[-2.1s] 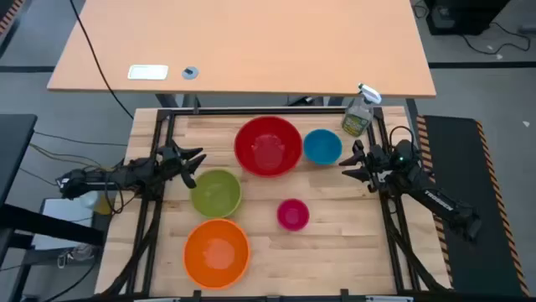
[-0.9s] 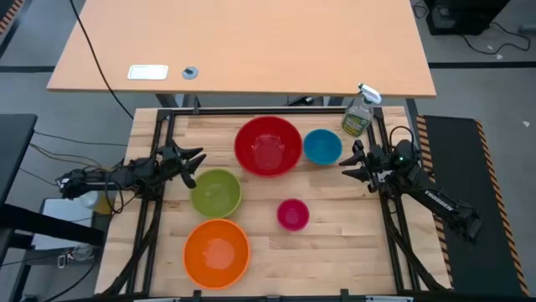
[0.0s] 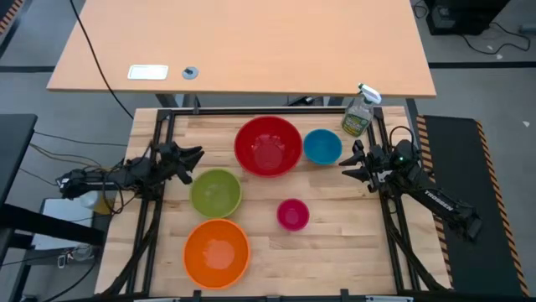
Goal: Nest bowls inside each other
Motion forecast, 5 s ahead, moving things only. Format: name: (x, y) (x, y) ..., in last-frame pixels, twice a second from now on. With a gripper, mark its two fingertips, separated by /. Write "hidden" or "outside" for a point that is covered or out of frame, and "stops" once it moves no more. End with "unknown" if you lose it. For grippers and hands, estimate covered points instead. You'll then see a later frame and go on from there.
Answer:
robot's left gripper: (202, 148)/(204, 152) (201, 147)/(202, 149) (195, 140)/(193, 141) (186, 134)/(183, 135) (192, 137)/(191, 139) (197, 149)/(200, 153) (203, 167)/(206, 175) (206, 178)/(206, 187) (205, 183)/(204, 192) (206, 177)/(206, 186) (206, 177)/(206, 186)
robot's right gripper: (343, 171)/(340, 164) (342, 170)/(340, 163) (345, 135)/(344, 135) (365, 112)/(360, 113) (367, 110)/(362, 112) (325, 125)/(325, 125) (286, 167)/(288, 163) (252, 214)/(255, 209) (247, 226)/(252, 221) (239, 240)/(247, 230) (241, 236)/(247, 227)

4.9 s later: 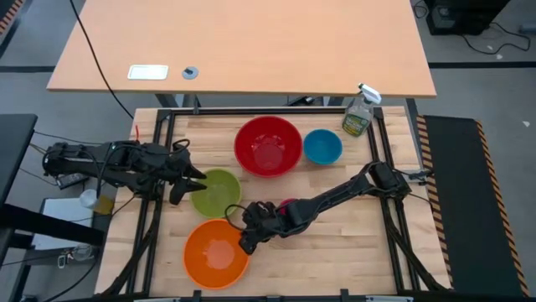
orange bowl: (216, 253) (223, 252) (231, 250) (238, 229) (245, 203) (259, 167) (267, 145) (269, 149) stops
robot's left gripper: (206, 177)/(206, 186) (206, 177)/(206, 186) (205, 176)/(205, 185) (205, 173)/(203, 183) (210, 173)/(206, 184) (211, 156)/(211, 166) (215, 146)/(218, 155) (215, 143)/(219, 151) (215, 145)/(218, 153) (212, 158)/(215, 166) (199, 168)/(204, 174)
robot's right gripper: (241, 235)/(248, 226) (242, 232)/(247, 225) (248, 226)/(249, 225) (244, 229)/(244, 229) (258, 201)/(259, 200) (279, 145)/(279, 144) (284, 129)/(285, 129) (285, 132)/(287, 132) (281, 133)/(289, 127) (267, 129)/(277, 120) (258, 156)/(265, 146)

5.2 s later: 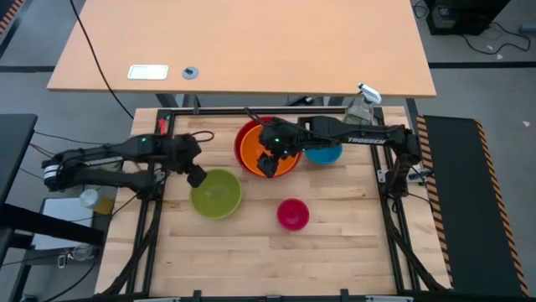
red bowl: (268, 146) (268, 146) (268, 146) (268, 146) (268, 146) (267, 149) (266, 152) (267, 155) stops
orange bowl: (270, 150) (270, 150) (270, 150) (270, 150) (270, 150) (269, 153) (268, 155) (268, 158) stops
green bowl: (216, 193) (216, 193) (218, 194) (228, 189) (242, 179) (261, 161) (268, 155) (267, 158) stops
robot's left gripper: (197, 168)/(203, 174) (202, 170)/(208, 177) (206, 177)/(207, 179) (210, 183)/(210, 183) (231, 165)/(231, 165) (251, 143)/(251, 144) (258, 131)/(259, 131) (259, 140)/(261, 144) (255, 123)/(260, 136) (263, 138)/(264, 152) (256, 136)/(259, 144)
robot's right gripper: (258, 161)/(265, 151) (258, 166)/(265, 155) (259, 164)/(265, 153) (263, 161)/(269, 150) (279, 138)/(286, 129) (280, 135)/(287, 125) (279, 135)/(287, 126) (278, 134)/(286, 125) (287, 127)/(296, 118) (313, 144)/(322, 136) (337, 151)/(347, 149)

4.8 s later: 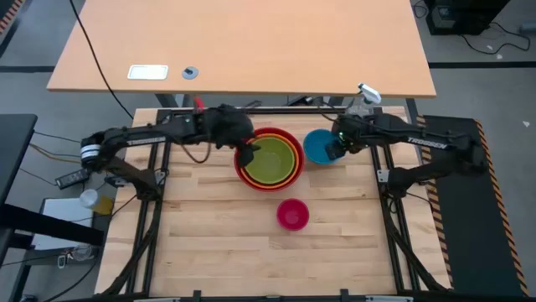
blue bowl: (322, 147) (322, 147) (322, 147) (313, 136) (305, 125) (295, 119) (286, 135) (276, 151) (268, 164) stops
robot's left gripper: (257, 137)/(260, 147) (254, 137)/(258, 146) (254, 137)/(258, 146) (253, 136)/(257, 145) (252, 129)/(255, 139) (241, 124)/(245, 134) (232, 124)/(236, 134) (230, 122)/(235, 132) (231, 125)/(235, 135) (234, 129)/(237, 141) (225, 146)/(229, 155)
robot's right gripper: (333, 151)/(343, 147) (334, 146)/(344, 146) (332, 147)/(336, 147) (327, 145)/(328, 145) (337, 120)/(337, 120) (304, 110)/(305, 110) (274, 139)/(274, 139) (274, 150)/(274, 150) (273, 156)/(276, 153) (275, 149)/(284, 140) (293, 154)/(301, 146)

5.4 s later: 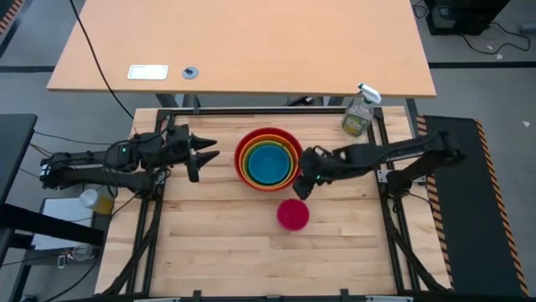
small pink bowl: (293, 215) (295, 213) (297, 212) (299, 211) (292, 213) (272, 202) (264, 166) (269, 155) (268, 159) (267, 165) (266, 167)
robot's left gripper: (217, 142)/(219, 151) (218, 147)/(220, 156) (218, 148)/(220, 157) (218, 148)/(220, 157) (218, 147)/(220, 155) (218, 141)/(219, 149) (218, 140)/(219, 149) (217, 135)/(219, 143) (215, 130)/(218, 137) (215, 131)/(218, 138) (217, 136)/(219, 143)
robot's right gripper: (294, 183)/(302, 175) (298, 210)/(304, 202) (302, 207)/(308, 202) (304, 204)/(307, 202) (298, 206)/(298, 206) (274, 198)/(274, 198) (265, 157)/(266, 157) (276, 147)/(276, 147) (271, 151)/(271, 151) (274, 155)/(274, 154) (269, 160)/(269, 159)

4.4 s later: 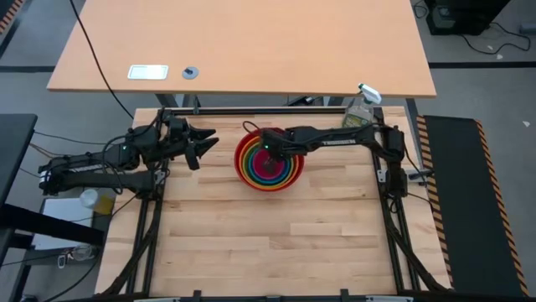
robot's left gripper: (215, 131)/(218, 138) (217, 135)/(219, 142) (217, 136)/(219, 143) (217, 138)/(219, 145) (209, 139)/(211, 148) (209, 144)/(211, 150) (198, 144)/(199, 148) (197, 146)/(199, 150) (198, 151)/(201, 154) (195, 158)/(199, 162) (188, 148)/(194, 152)
robot's right gripper: (273, 153)/(273, 152) (269, 159)/(269, 158) (270, 165)/(274, 159) (273, 154)/(280, 147) (281, 141)/(286, 135) (308, 133)/(312, 129) (328, 134)/(331, 132) (329, 143)/(331, 143) stops

